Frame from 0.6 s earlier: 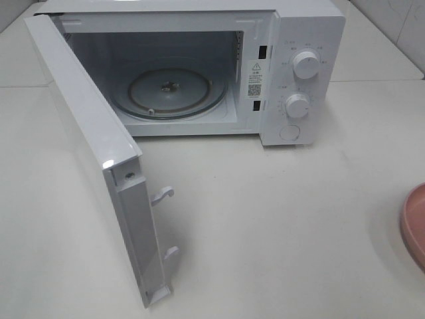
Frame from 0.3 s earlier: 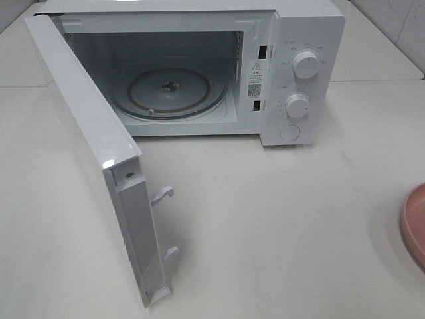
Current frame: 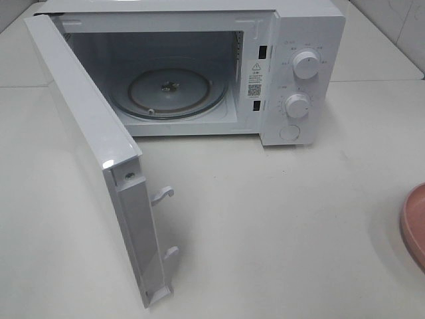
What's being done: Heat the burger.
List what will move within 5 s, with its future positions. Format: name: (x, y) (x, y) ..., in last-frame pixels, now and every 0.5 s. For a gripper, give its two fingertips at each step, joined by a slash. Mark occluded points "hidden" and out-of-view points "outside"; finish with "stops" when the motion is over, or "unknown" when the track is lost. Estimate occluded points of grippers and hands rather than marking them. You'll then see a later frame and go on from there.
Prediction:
white microwave door: (97, 150) (97, 150) (97, 150) (97, 150) (97, 150) (97, 150) (110, 141) (153, 106) (155, 98) (157, 91) (158, 84)
black robot gripper: outside outside outside outside outside (27, 97)/(21, 133) (60, 89)/(48, 121) (98, 90)/(89, 120) (139, 84)/(134, 112) (179, 78)/(180, 104) (216, 74)/(222, 97)

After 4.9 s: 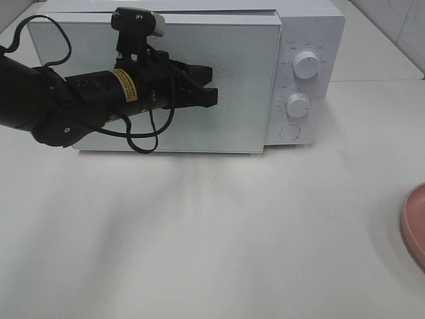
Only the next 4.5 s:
black robot gripper: (211, 74)/(216, 97) (233, 74)/(243, 96) (255, 74)/(269, 94) (227, 91)/(239, 113) (179, 109)/(188, 134) (131, 120)/(138, 149) outside outside outside outside

